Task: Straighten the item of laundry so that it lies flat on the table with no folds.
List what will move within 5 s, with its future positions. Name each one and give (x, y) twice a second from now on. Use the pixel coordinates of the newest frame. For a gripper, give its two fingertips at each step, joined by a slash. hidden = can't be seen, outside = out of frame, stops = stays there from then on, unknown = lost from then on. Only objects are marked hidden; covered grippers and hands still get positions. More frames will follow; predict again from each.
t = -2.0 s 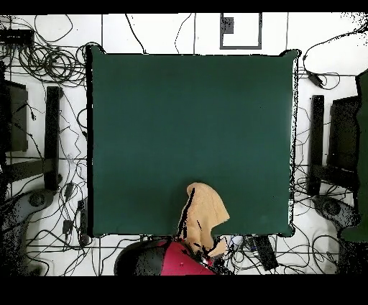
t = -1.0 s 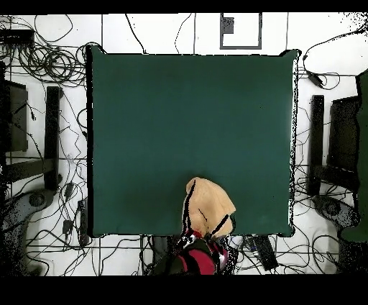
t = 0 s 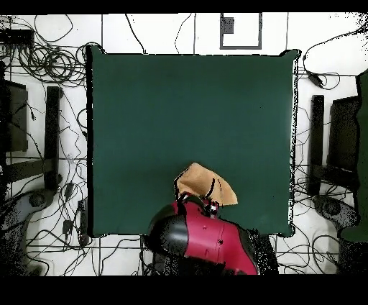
tan towel: (205, 188) (206, 184) (208, 175) (213, 160) (213, 144) (210, 132) (208, 130) (207, 129) (206, 125) stops
gripper: (208, 196)/(208, 196) (216, 181)/(216, 181) (222, 163)/(222, 163) (226, 130)/(226, 130) (213, 108)/(213, 108) (197, 94)/(197, 94) (190, 96)/(190, 96) (188, 95)/(188, 95) (179, 94)/(192, 94) (172, 92)/(185, 91) (176, 90)/(189, 89)

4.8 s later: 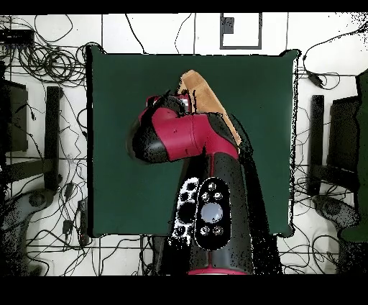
gripper: (173, 89)/(187, 88) (190, 99)/(204, 99) (205, 119)/(218, 120) (211, 133)/(224, 134) (218, 140)/(230, 141) (225, 140)/(237, 141) (226, 126)/(238, 126) (227, 114)/(239, 115) (224, 117)/(236, 118) (218, 117)/(229, 118) (203, 118)/(214, 119)

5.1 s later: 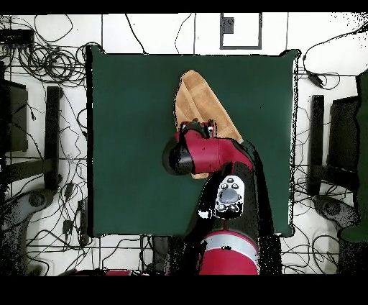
gripper: (198, 118)/(209, 118) (189, 116)/(200, 116) (189, 119)/(201, 120) (204, 119)/(216, 120) (217, 123)/(229, 125) (222, 134)/(234, 136) (222, 143)/(233, 144) (220, 146)/(231, 147) (214, 143)/(224, 144) (205, 139)/(216, 140) (194, 137)/(204, 137)

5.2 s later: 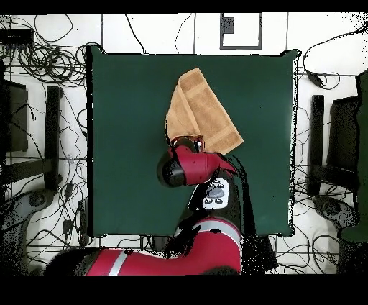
tan towel: (200, 124) (196, 125) (194, 125) (191, 125) (186, 125) stops
gripper: (188, 134)/(198, 134) (175, 125)/(186, 125) (168, 116)/(180, 116) (158, 111)/(170, 111) (146, 109)/(158, 109) (143, 108)/(154, 108) (142, 119)/(154, 120) (168, 122)/(180, 123) (199, 128)/(212, 131) (213, 136)/(226, 139) (221, 141)/(233, 145)

